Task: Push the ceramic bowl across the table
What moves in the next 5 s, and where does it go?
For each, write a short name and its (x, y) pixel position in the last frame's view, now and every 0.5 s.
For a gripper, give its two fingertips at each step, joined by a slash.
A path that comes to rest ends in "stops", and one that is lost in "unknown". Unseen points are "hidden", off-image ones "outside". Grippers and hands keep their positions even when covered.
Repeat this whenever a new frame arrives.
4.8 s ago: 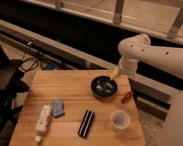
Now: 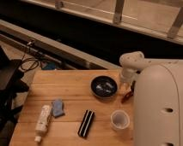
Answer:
dark ceramic bowl: (104, 87) (104, 87) (104, 87) (103, 87) (101, 87) (100, 87) (99, 86) (97, 86) (96, 86) (95, 86) (93, 86)
robot's right gripper: (119, 88)/(127, 89) (121, 89)/(124, 89) (121, 88)/(124, 89) (122, 89)/(125, 89) (128, 91)/(132, 93) (125, 91)/(126, 92) (123, 91)/(124, 91) (119, 91)/(120, 91) (116, 91)/(117, 91) (112, 91)/(113, 91) (109, 92)/(110, 92)

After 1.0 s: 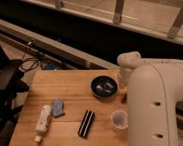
dark ceramic bowl: (104, 87) (103, 87) (101, 87) (100, 87) (99, 86) (97, 86) (96, 86) (95, 86) (93, 86) (92, 85) (89, 85)
robot's right gripper: (121, 88)/(124, 89) (122, 89)/(125, 89) (128, 91)/(132, 93) (125, 91)/(126, 92) (123, 91)/(124, 91) (119, 91)/(120, 91) (116, 91)/(117, 91) (112, 91)/(113, 91) (109, 92)/(110, 92) (107, 92)/(108, 92) (106, 91)/(107, 91)

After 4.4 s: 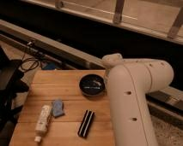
dark ceramic bowl: (92, 85) (89, 85) (86, 85) (84, 85) (81, 85) (78, 85) (75, 84) (73, 84) (70, 84) (67, 84) (65, 84)
robot's right gripper: (108, 92)/(109, 92) (107, 92)/(108, 92) (105, 87)/(106, 87) (102, 87)/(103, 87) (98, 87)/(99, 87) (94, 87)/(96, 87) (91, 86)/(92, 87) (88, 86)/(89, 86) (85, 86)/(86, 86) (82, 85)/(83, 85) (80, 85)/(81, 85)

